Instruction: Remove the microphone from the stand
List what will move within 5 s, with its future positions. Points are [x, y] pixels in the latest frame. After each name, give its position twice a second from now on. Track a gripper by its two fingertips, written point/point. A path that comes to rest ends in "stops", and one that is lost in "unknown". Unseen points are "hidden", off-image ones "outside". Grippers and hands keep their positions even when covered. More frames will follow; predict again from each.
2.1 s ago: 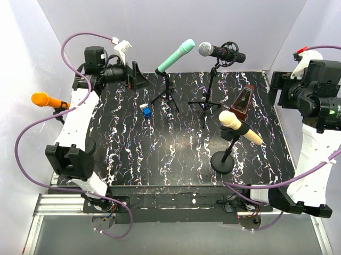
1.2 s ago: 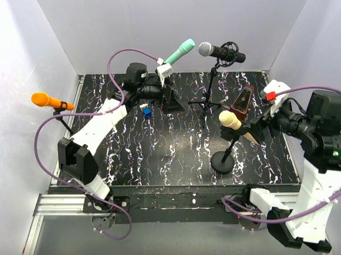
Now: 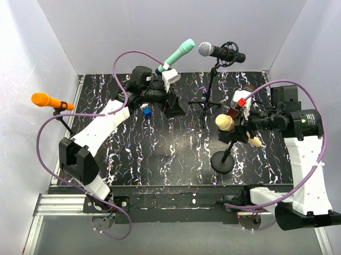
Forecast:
cream yellow microphone: [238, 131] [217, 125] [192, 109] [186, 109] [186, 108] [185, 106] [185, 106] [185, 105] [184, 104] [186, 95] [192, 71]
black round-base microphone stand: [227, 150] [207, 152] [181, 135] [178, 135] [178, 134] [178, 133] [178, 133] [178, 132] [177, 132] [176, 129] [173, 127]
robot's left gripper: [178, 100]/[186, 113] [173, 98]/[181, 114] [160, 108]/[168, 127] [165, 108]/[173, 127] [172, 104]/[178, 122] [175, 108]/[178, 119] [175, 108]/[177, 118] [174, 108]/[177, 118] [174, 106]/[179, 117] [177, 108]/[178, 113] [176, 106]/[178, 112]
robot's right gripper: [225, 134]/[228, 124] [205, 127]/[207, 118] [181, 115]/[182, 106] [176, 114]/[177, 105] [175, 112]/[177, 103] [174, 109]/[176, 101] [171, 107]/[174, 95] [169, 104]/[171, 95] [168, 102]/[170, 94] [170, 97]/[172, 88] [173, 60]/[178, 49]

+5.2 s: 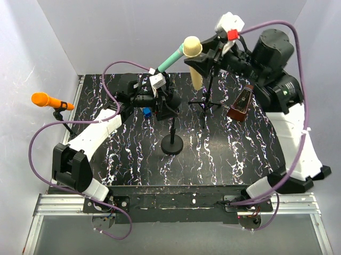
cream yellow microphone: [194, 62] [231, 118] [241, 154] [245, 164] [248, 167] [246, 166] [246, 165] stops
robot's left gripper: [174, 102]/[178, 115] [171, 82]/[178, 98] [171, 77]/[179, 93] [167, 67]/[179, 80] outside outside outside [119, 9]/outside [128, 70]/[147, 80] [151, 99]/[160, 113] [167, 98]/[171, 114]
robot's right gripper: [185, 58]/[191, 47] [220, 116]/[225, 106] [233, 162]/[234, 153] [231, 167]/[231, 159] [233, 172]/[234, 161] [232, 166]/[233, 155] [230, 163]/[232, 153] [229, 161]/[233, 150] [221, 130]/[230, 117] [210, 118]/[219, 107] [214, 126]/[225, 117]

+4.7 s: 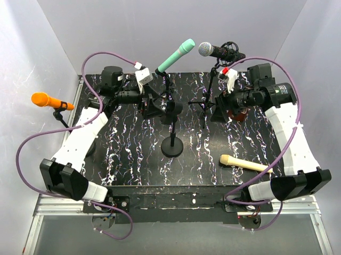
black round-base microphone stand: [172, 130] [173, 133] [174, 133] [174, 132] [174, 132] [174, 133] [173, 132] [161, 123] [140, 112] [129, 106] [129, 106]
robot's left gripper: [161, 97]/[166, 113] [165, 96]/[169, 113] [174, 100]/[177, 116] [172, 97]/[177, 115] [168, 96]/[173, 114] [170, 94]/[174, 106] [172, 101]/[173, 107] [159, 93]/[160, 95] [123, 75]/[125, 76] [109, 73]/[126, 81] [136, 53]/[152, 72]
robot's right gripper: [210, 119]/[220, 109] [214, 126]/[225, 116] [212, 126]/[224, 116] [213, 125]/[224, 116] [213, 125]/[224, 116] [217, 122]/[231, 112] [217, 124]/[230, 115] [217, 124]/[230, 114] [215, 119]/[229, 110] [215, 115]/[229, 106] [226, 77]/[243, 61]

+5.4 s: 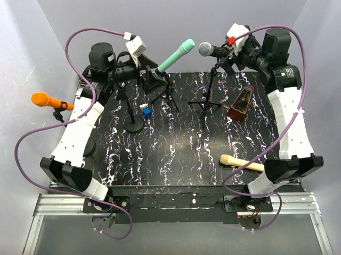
black microphone with silver head: [221, 53] [221, 53] [208, 61] [194, 75] [186, 84] [188, 85] [186, 81] [171, 79] [157, 85] [160, 87] [164, 85]
black tripod stand with shock mount: [212, 84] [212, 84] [204, 88] [192, 104] [185, 114] stops
robot's left gripper: [158, 65]/[168, 82] [157, 62]/[167, 80] [157, 64]/[167, 82] [164, 75]/[173, 92] [168, 77]/[176, 96] [175, 76]/[182, 90] [176, 74]/[180, 85] [158, 69]/[164, 81] [139, 72]/[147, 86] [154, 76]/[160, 87] [161, 70]/[166, 82]
robot's right gripper: [219, 62]/[232, 44] [212, 58]/[220, 42] [203, 61]/[206, 53] [182, 78]/[184, 69] [182, 93]/[187, 76] [182, 97]/[187, 80] [189, 90]/[195, 76] [190, 89]/[197, 75] [185, 98]/[192, 77] [173, 102]/[177, 81] [161, 96]/[164, 86]

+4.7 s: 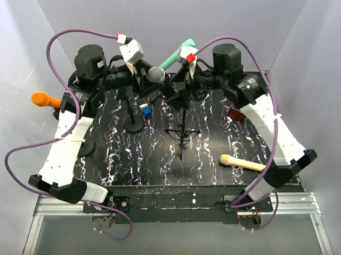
black microphone with silver head: [164, 86] [164, 84] [202, 44] [230, 92] [247, 141] [249, 148] stops
robot's left gripper: [160, 72]/[165, 83] [155, 61]/[166, 79] [122, 57]/[140, 84] [152, 85]/[161, 106] [153, 80]/[163, 102] [153, 79]/[163, 101] [152, 79]/[162, 101] [152, 79]/[162, 102] [161, 87]/[170, 106] [181, 88]/[187, 105] [194, 96]/[198, 107]
robot's right gripper: [166, 101]/[170, 82] [160, 92]/[161, 85] [179, 49]/[186, 40] [244, 110]/[250, 104] [242, 145]/[244, 139] [248, 150]/[250, 144] [250, 151]/[251, 145] [247, 150]/[250, 139] [240, 117]/[253, 101] [219, 113]/[227, 110] [209, 117]/[215, 113]

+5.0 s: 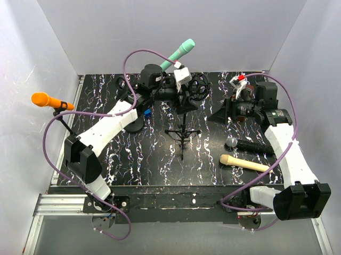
black tripod stand with shock mount: [187, 113] [186, 113] [184, 115] [183, 113] [185, 108] [192, 107] [192, 109] [193, 112] [194, 113] [195, 113] [196, 115]
robot's left gripper: [194, 95]/[198, 108] [172, 89]/[182, 108] [156, 95]/[166, 116] [153, 98]/[164, 118] [156, 106]/[165, 125] [171, 117]/[174, 130] [183, 119]/[185, 131] [186, 123]/[187, 130] [187, 126]/[188, 129] [186, 127]/[187, 129] [182, 123]/[186, 128]
robot's right gripper: [208, 118]/[214, 113] [189, 117]/[194, 107] [180, 115]/[186, 105] [176, 112]/[177, 109] [181, 105]/[181, 105] [188, 104]/[188, 104] [187, 107]/[187, 107] [188, 109]/[188, 109] [190, 111]/[190, 111] [190, 111]/[190, 111] [191, 114]/[191, 114]

